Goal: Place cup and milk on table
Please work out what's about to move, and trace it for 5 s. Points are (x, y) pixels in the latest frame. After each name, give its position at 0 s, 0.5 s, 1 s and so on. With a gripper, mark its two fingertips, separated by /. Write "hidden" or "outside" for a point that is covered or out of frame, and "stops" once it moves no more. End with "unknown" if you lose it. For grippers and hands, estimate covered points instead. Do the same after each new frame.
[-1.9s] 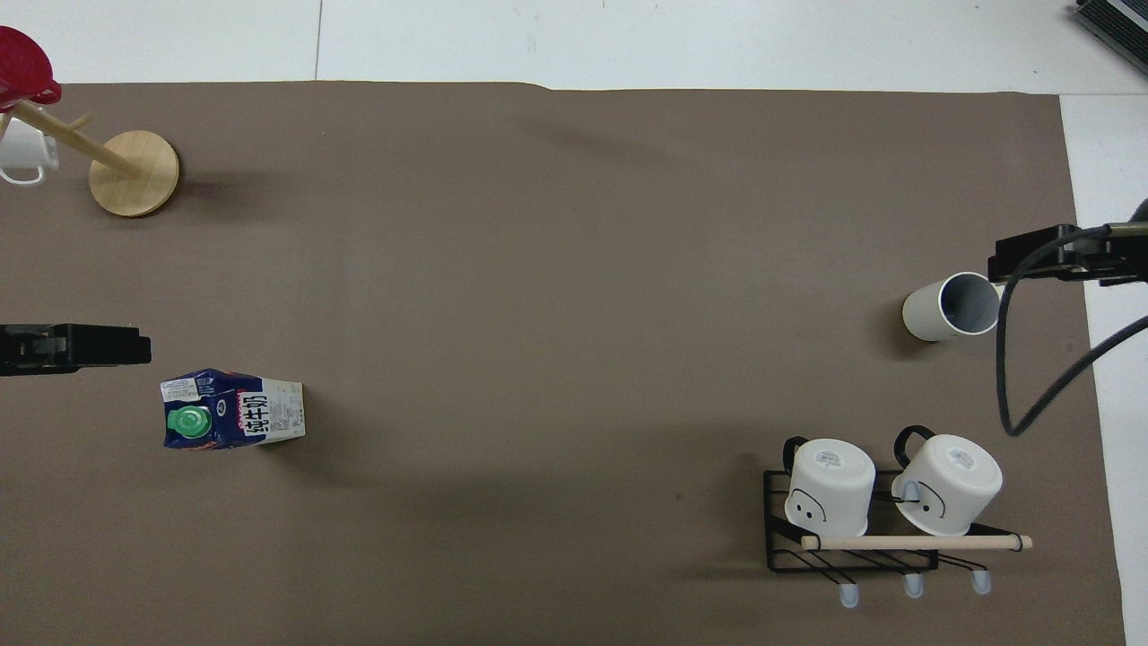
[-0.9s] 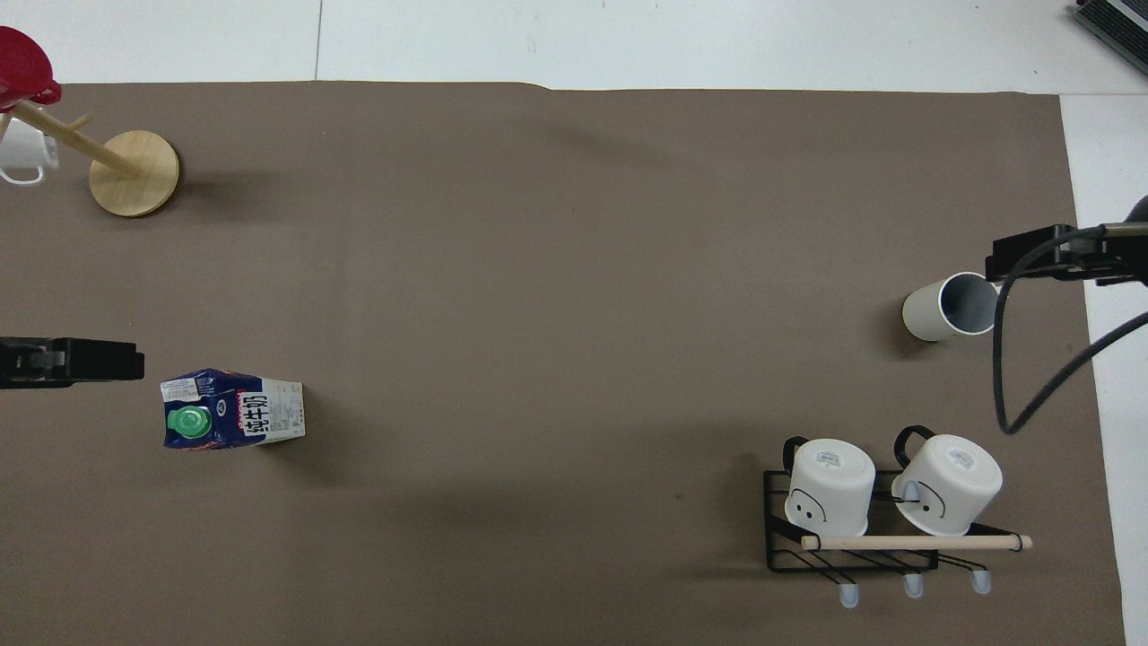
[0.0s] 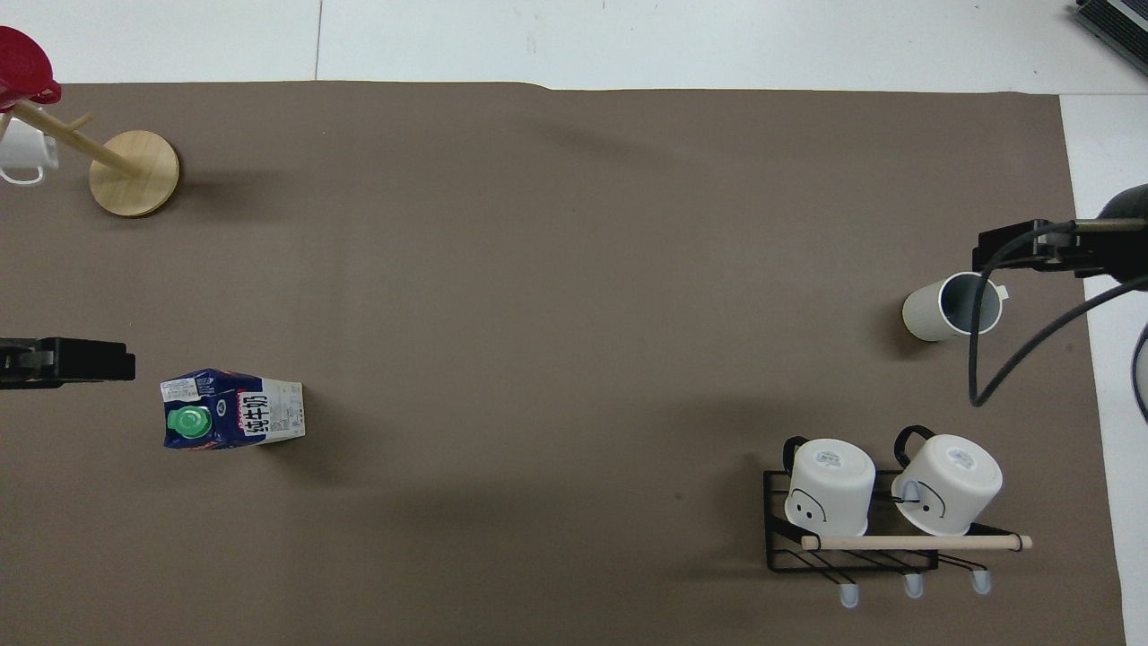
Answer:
white cup with dark interior: (951, 307) (951, 307) (951, 307) (951, 307) (945, 297) (939, 286) (785, 279) (732, 285) hidden hidden hidden
robot's right gripper: (1093, 262)/(991, 257) (1068, 274)/(983, 271) (987, 278)/(920, 276) (966, 288)/(908, 287) (941, 291)/(927, 290) (885, 266)/(881, 265) (769, 262)/(766, 261) (667, 281)/(664, 280) (607, 288)/(605, 286) (587, 297)/(584, 295) (604, 307)/(583, 294)

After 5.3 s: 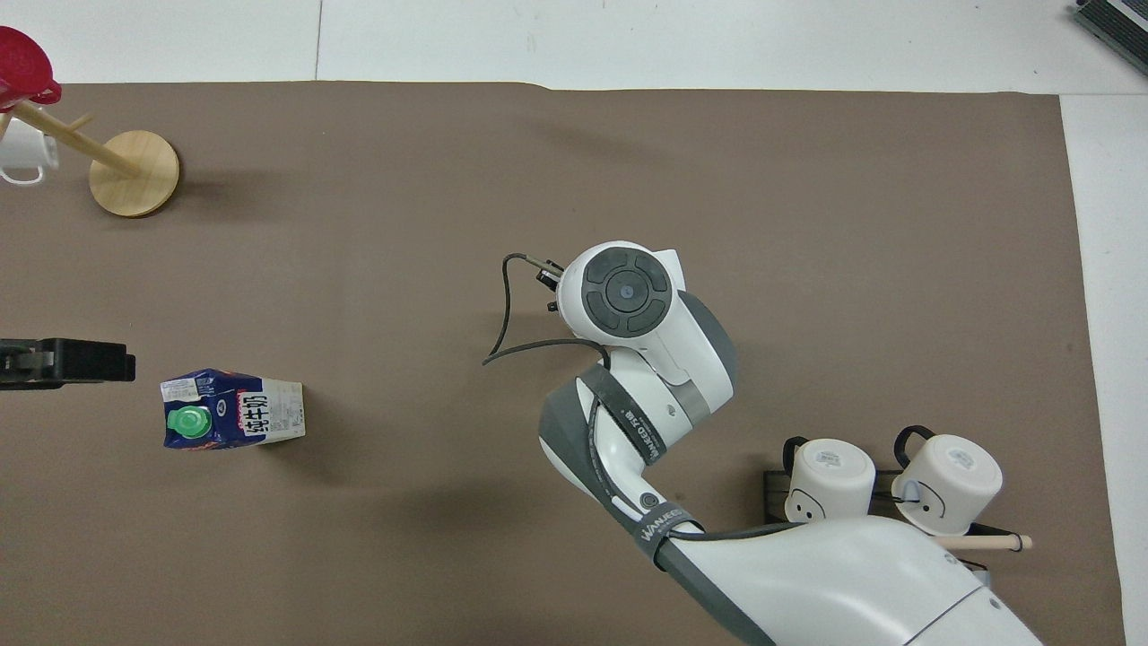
robot's left gripper: (122, 366)/(14, 374) (122, 366)/(14, 374) (122, 367)/(13, 375) (122, 370)/(14, 378) (122, 370)/(14, 378) (112, 372)/(4, 381) (152, 402)/(51, 411) (195, 435)/(105, 444) (232, 425)/(146, 421) (237, 420)/(155, 409) (226, 416)/(170, 409)
robot's right gripper: (621, 311)/(574, 279) (717, 266)/(655, 226) (888, 261)/(810, 233) (1076, 289)/(977, 269) (1118, 288)/(1007, 268) (1106, 283)/(994, 271) (1113, 283)/(1001, 270) stops

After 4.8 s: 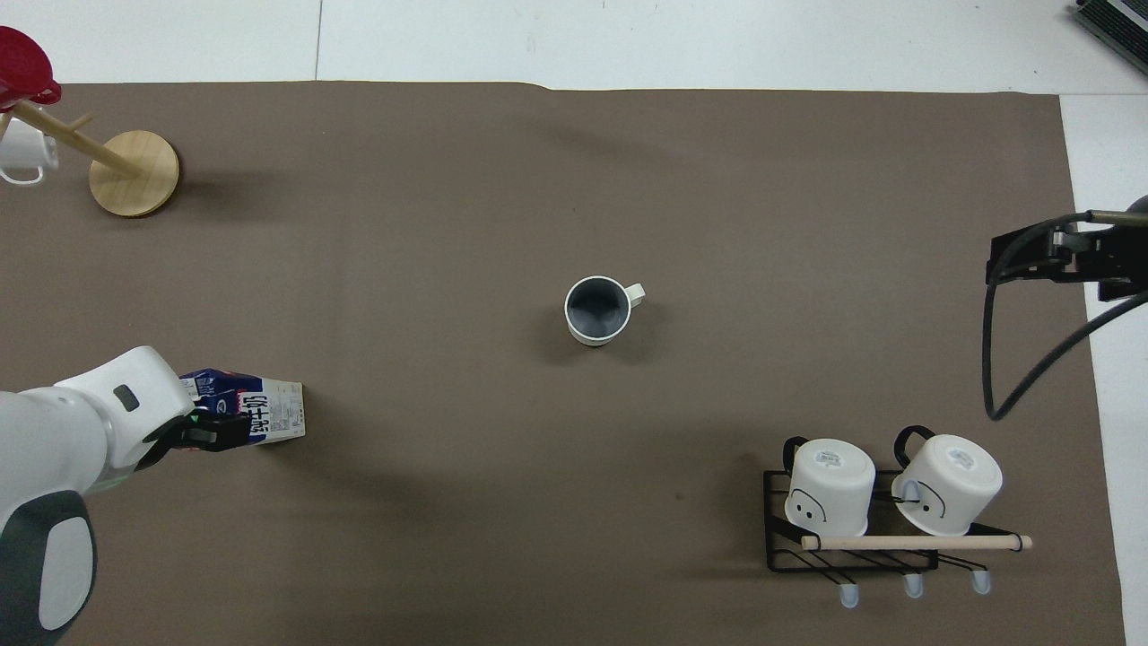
blue milk carton with green cap: (231, 409) (227, 409) (304, 366) (375, 346) (446, 332) (478, 327) (487, 325) stops
robot's left gripper: (237, 418)/(160, 408) (218, 410)/(183, 406) (284, 363)/(248, 363) (379, 347)/(345, 349) (456, 312)/(423, 315) (478, 315)/(446, 318) (486, 311)/(454, 315) (497, 299)/(418, 310) (329, 318)/(228, 320) (205, 337)/(92, 334) (204, 338)/(91, 336)

